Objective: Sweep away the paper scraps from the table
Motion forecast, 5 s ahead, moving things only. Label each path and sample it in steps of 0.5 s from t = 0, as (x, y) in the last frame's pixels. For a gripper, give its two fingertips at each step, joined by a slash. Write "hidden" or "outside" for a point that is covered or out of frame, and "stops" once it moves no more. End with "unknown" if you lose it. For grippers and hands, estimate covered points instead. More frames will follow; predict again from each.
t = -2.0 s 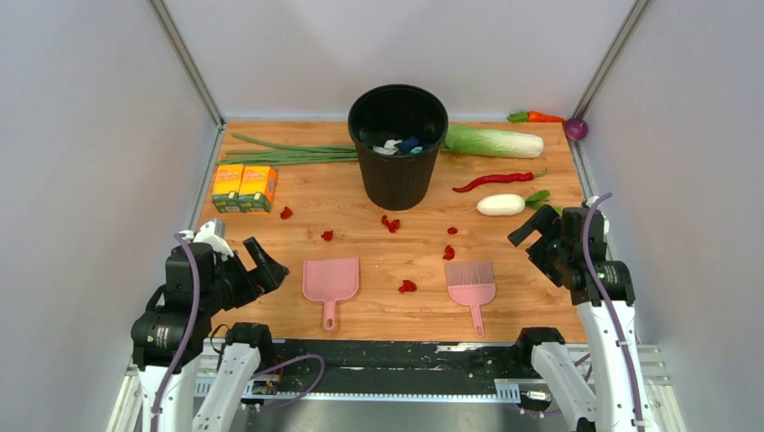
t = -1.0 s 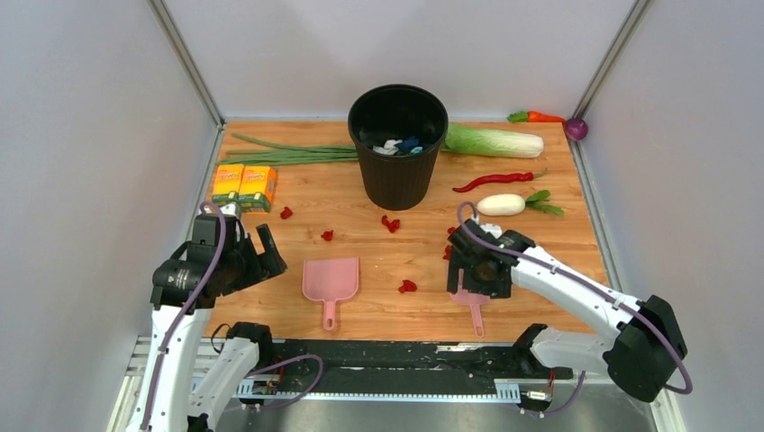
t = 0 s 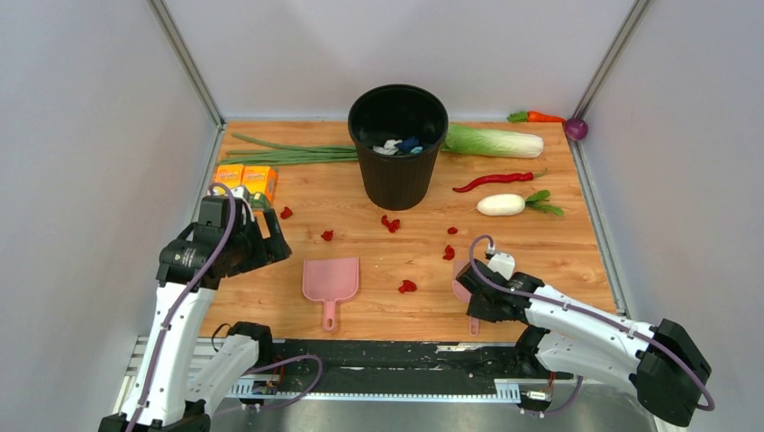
pink hand brush: (473, 289) (466, 277) (448, 246) (408, 225) (396, 219) (395, 208) (348, 135) (322, 101) (316, 101) (311, 102) (305, 105)
robot's left gripper: (256, 263)/(290, 251) (265, 262)/(297, 252) (309, 242)/(332, 236) (362, 238)/(385, 235) (380, 225)/(382, 224) (381, 207)/(381, 207) (329, 144)/(329, 144) (311, 126)/(311, 126) (304, 125)/(304, 125) (301, 126)/(301, 126) (295, 131)/(295, 131)
robot's right gripper: (471, 312)/(477, 313) (467, 295)/(473, 297) (458, 268)/(464, 270) (417, 248)/(423, 248) (407, 251)/(413, 250) (401, 234)/(437, 239) (438, 185)/(443, 199) (392, 155)/(396, 159) (386, 144)/(388, 147) (371, 140)/(374, 142) (366, 139)/(367, 140)

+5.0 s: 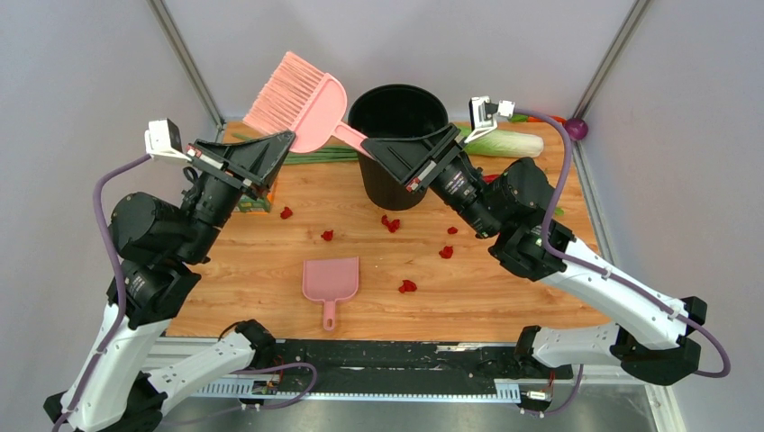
pink hand brush: (304, 105) (312, 109) (366, 125) (402, 162) (421, 207) (439, 226) (439, 234) (439, 237) (440, 240) (441, 247) (439, 254)
pink dustpan: (331, 286) (331, 286) (331, 286) (331, 286) (331, 286) (331, 286) (331, 286) (331, 286) (337, 283) (351, 277) (356, 285)
robot's left gripper: (295, 131)/(295, 131) (292, 134)/(292, 134) (266, 168)/(278, 154) (281, 243)/(308, 237) (282, 286)/(307, 283) (305, 301)/(329, 308) (308, 316)/(332, 320) (317, 316)/(339, 318) (324, 320)/(339, 322) (332, 313)/(342, 315) (316, 317)/(325, 322)
robot's right gripper: (366, 139)/(367, 140) (364, 141)/(365, 142) (398, 152)/(398, 153) (443, 173)/(445, 174) (447, 200)/(449, 200) (453, 219)/(455, 219) (457, 227)/(459, 227) (455, 231)/(457, 231) (455, 231)/(458, 231) (455, 237)/(457, 237) (452, 249)/(454, 249)

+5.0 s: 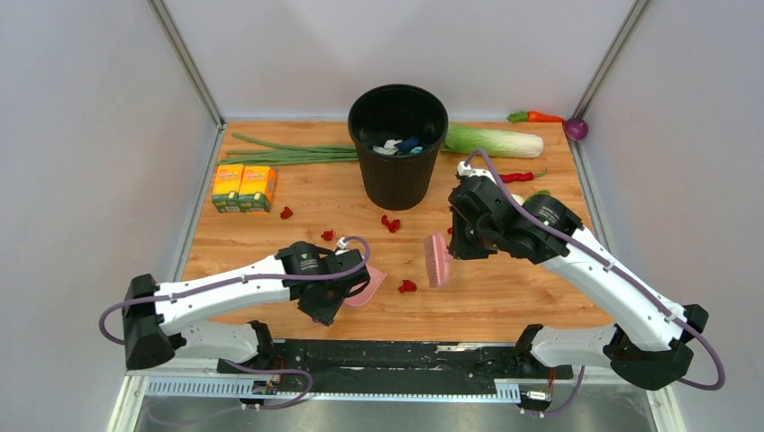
pink hand brush: (442, 258) (410, 221) (392, 245) (401, 253) (425, 253) (445, 253) (422, 271) (401, 286) (392, 289) (389, 288) (390, 271)
pink dustpan: (355, 285) (372, 284) (373, 281) (363, 295) (369, 303) (375, 310) (377, 310) (382, 309) (381, 309) (374, 299) (372, 283)
robot's left gripper: (316, 316)/(326, 321) (327, 312)/(335, 319) (329, 303)/(338, 310) (327, 303)/(335, 310) (314, 318)/(321, 325) (339, 320)/(346, 328) (342, 320)/(349, 328) (341, 323)/(348, 331) (341, 323)/(347, 331) (338, 316)/(345, 324) (337, 302)/(345, 310)
robot's right gripper: (452, 249)/(455, 249) (434, 220)/(436, 220) (408, 244)/(410, 245) (415, 238)/(417, 238) (446, 234)/(448, 234) (453, 248)/(455, 248) (426, 256)/(428, 256) (403, 266)/(405, 266) (397, 271)/(399, 270) (398, 273)/(400, 272) (401, 251)/(403, 251)

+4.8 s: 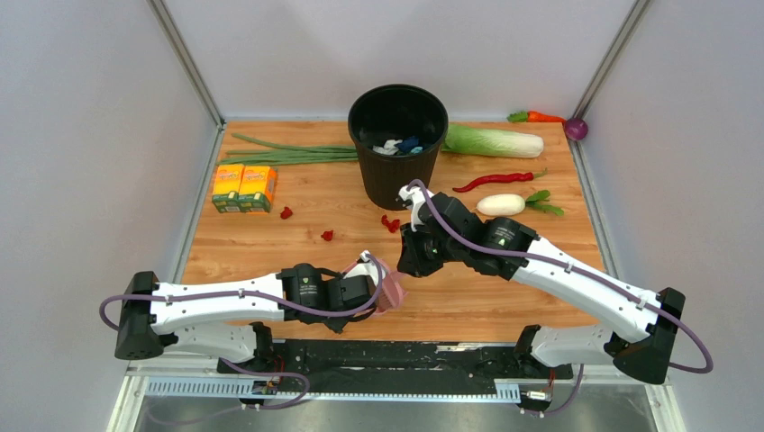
pink hand brush: (387, 284) (396, 248) (445, 210) (494, 205) (501, 221) (499, 225) (500, 228) (504, 228) (502, 228) (472, 224) (383, 218)
pink dustpan: (369, 292) (377, 267) (392, 245) (422, 219) (435, 167) (448, 124) (446, 93) (420, 70) (406, 58) (368, 101) (289, 163)
red paper scrap: hidden hidden (387, 243) hidden (415, 164) (427, 133) (426, 106) (409, 97) hidden hidden hidden
robot's left gripper: (335, 310)/(343, 318) (341, 294)/(349, 301) (342, 284)/(351, 291) (378, 261)/(388, 267) (404, 212)/(415, 216) (418, 173)/(428, 174) (433, 136)/(441, 133) (410, 119)/(412, 111) (414, 94)/(412, 86) (375, 137)/(381, 133) (283, 211)/(293, 209)
robot's right gripper: (400, 267)/(401, 266) (410, 236)/(412, 235) (456, 205)/(458, 205) (529, 216)/(531, 217) (535, 229)/(537, 230) (532, 235)/(534, 236) (533, 238)/(535, 239) (543, 240)/(544, 241) (543, 240)/(544, 241) (527, 235)/(529, 237) (416, 216)/(417, 216)

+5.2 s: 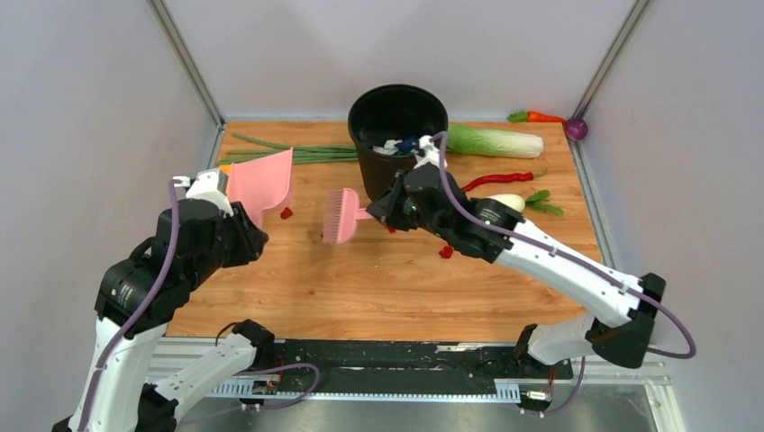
pink hand brush: (346, 216) (290, 209) (280, 189) (291, 197) (287, 196) (292, 211) (316, 227) (362, 253) (396, 257) (419, 250) (442, 244)
pink dustpan: (260, 187) (242, 193) (240, 204) (239, 207) (252, 210) (251, 211) (246, 210) (265, 224) (292, 231) (324, 234) (357, 238)
red paper scrap: (286, 212) hidden (286, 212) (286, 212) (286, 212) hidden hidden hidden hidden hidden (421, 285)
red paper scrap: (327, 235) (327, 235) (327, 235) (327, 235) (327, 235) (327, 235) (327, 235) hidden hidden hidden (431, 274)
robot's left gripper: (257, 236)/(268, 234) (242, 244)/(253, 242) (239, 255)/(250, 253) (237, 260)/(248, 258) (248, 260)/(258, 258) (247, 262)/(258, 260) (243, 262)/(254, 260) (255, 271)/(265, 270) (270, 283)/(279, 282) (287, 277)/(297, 276) (325, 269)/(335, 271)
robot's right gripper: (371, 207)/(373, 207) (314, 195)/(316, 196) (304, 175)/(306, 176) (306, 183)/(308, 184) (306, 185)/(308, 186) (312, 200)/(313, 201) (331, 216)/(333, 217) (379, 243)/(380, 244) (428, 266)/(430, 267) (438, 255)/(440, 256) (458, 232)/(461, 232)

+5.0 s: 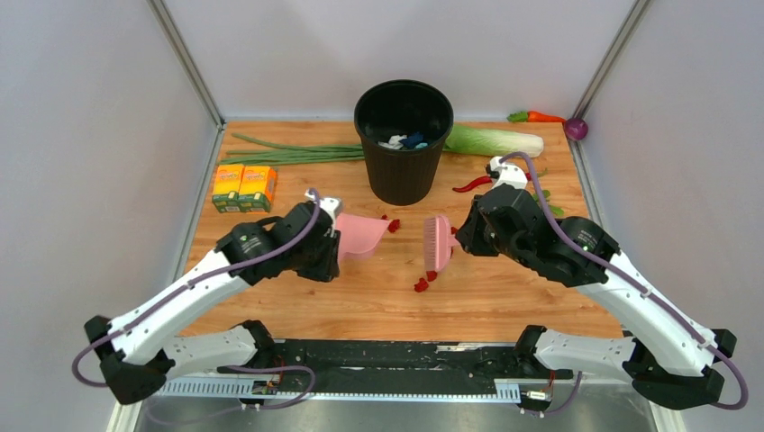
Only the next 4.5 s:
pink hand brush: (442, 243) (451, 255) (450, 258) (445, 256) (435, 257) (425, 258) (414, 260) (440, 257) (430, 268) (417, 280)
pink dustpan: (356, 237) (379, 254) (386, 279) (391, 300) (396, 304) (400, 308) stops
red paper scrap: (421, 285) (421, 285) (421, 285) (421, 286) (421, 287) (421, 288) (420, 304) (420, 306) (414, 315) (407, 325)
red paper scrap: (431, 274) (431, 274) (431, 274) (430, 275) (428, 278) (425, 281) (424, 300) (424, 301) (418, 312) (412, 323)
robot's left gripper: (327, 270)/(337, 272) (345, 282)/(354, 287) (345, 300)/(353, 307) (349, 316)/(355, 325) (357, 321)/(363, 330) stops
robot's right gripper: (460, 233)/(462, 234) (461, 246)/(464, 246) (459, 245)/(461, 245) (451, 243)/(453, 242) (440, 240)/(442, 240) (431, 249)/(433, 248) (424, 252)/(426, 251) (446, 244)/(449, 243) (439, 267)/(441, 266) (424, 276)/(426, 275)

